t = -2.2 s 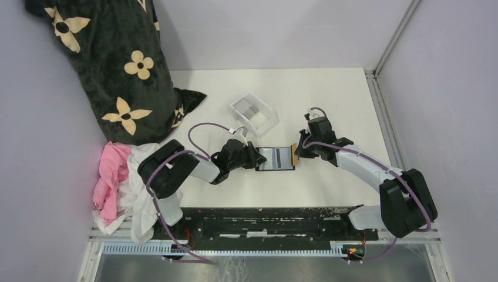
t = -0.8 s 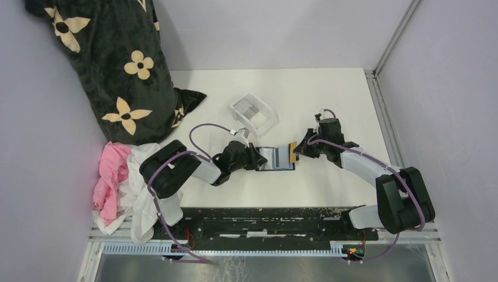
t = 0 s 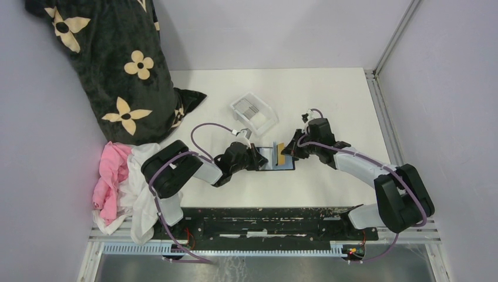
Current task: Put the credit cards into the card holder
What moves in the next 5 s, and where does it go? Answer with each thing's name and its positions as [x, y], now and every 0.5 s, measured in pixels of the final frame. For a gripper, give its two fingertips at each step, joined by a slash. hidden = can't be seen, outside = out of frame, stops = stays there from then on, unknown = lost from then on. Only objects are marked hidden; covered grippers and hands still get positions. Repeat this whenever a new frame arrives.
gold credit card: [281, 154] [276, 156] [272, 158] [272, 157] [275, 151] [279, 153] [282, 156] stops
robot's left gripper: [267, 161]/[267, 161] [254, 163]/[257, 163] [252, 161]/[255, 161] [260, 157]/[264, 157] [262, 157]/[263, 157] stops

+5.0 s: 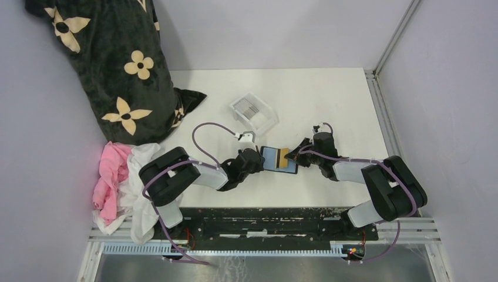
gold credit card: [282, 158] [282, 159] [281, 160] [281, 161] [280, 161] [280, 161] [279, 162] [279, 163] [275, 163] [271, 163] [267, 163]
robot's right gripper: [285, 156]/[285, 156] [285, 157]/[285, 157] [285, 158]/[285, 158] [285, 160]/[285, 160] [286, 162]/[286, 162] [284, 160]/[284, 160] [282, 160]/[282, 160] [283, 162]/[283, 162] [277, 162]/[277, 162] [269, 160]/[271, 162] [267, 160]/[272, 162]

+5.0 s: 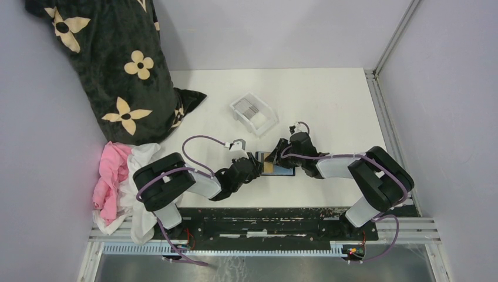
black card holder with blue pockets: [275, 164] [272, 165] [265, 167] [258, 169] stops
gold credit card: [267, 163] [263, 164] [256, 167] [250, 169] stops
robot's left gripper: [258, 167]/[261, 166] [257, 166]/[262, 165] [243, 171]/[253, 170] [237, 169]/[249, 167] [225, 148]/[238, 142] [225, 135]/[236, 128] [227, 131]/[237, 124] [229, 125]/[239, 118] [229, 121]/[238, 114] stops
robot's right gripper: [267, 160]/[272, 162] [274, 163]/[282, 164] [274, 155]/[284, 154] [261, 126]/[270, 123] [248, 105]/[257, 102] [250, 98]/[258, 95] [247, 100]/[254, 98] [244, 99]/[251, 97] [245, 101]/[251, 99] [249, 97]/[252, 97] [251, 96]/[252, 96]

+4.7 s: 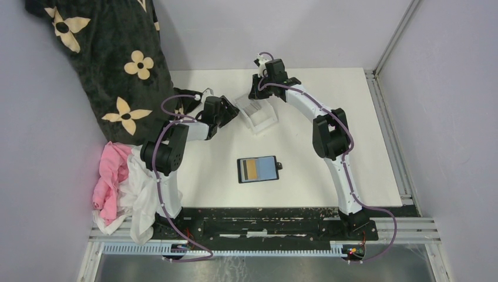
silver credit card with black stripe: [254, 107] [254, 104] [255, 101] [261, 98] [261, 136] [260, 153] [260, 154] [259, 156] [254, 162] [252, 166] [252, 168]
robot's left gripper: [230, 118]/[239, 111] [230, 118]/[239, 111] [229, 121]/[238, 114] [224, 118]/[233, 112] [234, 124]/[242, 122] [249, 141]/[253, 143] [254, 151]/[257, 152] [258, 152]/[258, 152] [251, 157]/[251, 157] [251, 167]/[251, 167] [249, 165]/[249, 165]
robot's right gripper: [250, 97]/[251, 97] [251, 96]/[251, 96] [255, 95]/[255, 95] [264, 92]/[264, 92] [265, 127]/[265, 127] [265, 145]/[265, 145] [264, 145]/[264, 145] [265, 144]/[265, 144] [266, 139]/[270, 139] [274, 149]/[277, 149] [279, 153]/[280, 153]

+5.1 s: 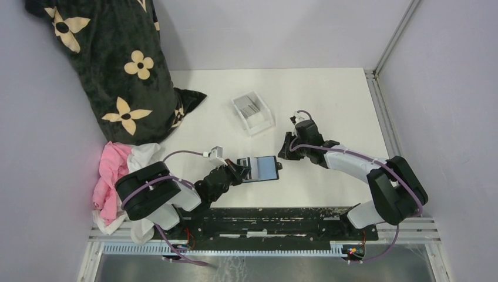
black card holder with blue pockets: [258, 169] [259, 169] [259, 169] [260, 169] [261, 170] [262, 172] [264, 175] [265, 178] [264, 181] [263, 182] [261, 184]
gold credit card: hidden hidden hidden hidden hidden [254, 175] [256, 178] [258, 182] [257, 185] stops
silver credit card with black stripe: [252, 168] [252, 168] [253, 168] [254, 169] [257, 171] [260, 172] [263, 175] [265, 178] [264, 181] [263, 182] [261, 184]
robot's left gripper: [250, 167]/[250, 167] [251, 167]/[251, 167] [251, 167]/[251, 167] [253, 168]/[253, 168] [255, 170]/[255, 170] [257, 171]/[257, 171] [263, 173]/[263, 173] [265, 176]/[266, 175] [260, 179]/[264, 175] [256, 181]/[264, 177] [256, 182]/[264, 178]
robot's right gripper: [279, 155]/[281, 155] [280, 156]/[281, 156] [280, 159]/[281, 159] [280, 160]/[281, 160] [280, 161]/[281, 161] [279, 161]/[281, 161] [279, 161]/[280, 161] [278, 161]/[280, 161] [277, 161]/[279, 161] [276, 161]/[280, 161] [267, 163]/[276, 161]

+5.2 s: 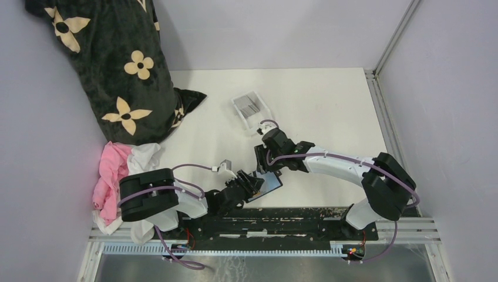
silver credit card with black stripe: [261, 185] [261, 185] [261, 185] [261, 185] [264, 183] [266, 183] [268, 184] stops
robot's left gripper: [256, 183]/[263, 179] [256, 185]/[262, 182] [256, 186]/[262, 184] [257, 187]/[262, 184] [257, 187]/[262, 185] [257, 188]/[262, 186] [254, 187]/[259, 185] [249, 179]/[256, 178] [238, 186]/[246, 184] [237, 188]/[246, 186] [242, 186]/[249, 184]
robot's right gripper: [259, 168]/[268, 165] [248, 173]/[253, 171] [248, 175]/[248, 175] [252, 176]/[252, 176] [254, 177]/[254, 177] [257, 178]/[257, 178] [260, 179]/[261, 179] [251, 170]/[260, 165] [274, 180]/[285, 176] [282, 191]/[293, 189] [275, 192]/[284, 190]

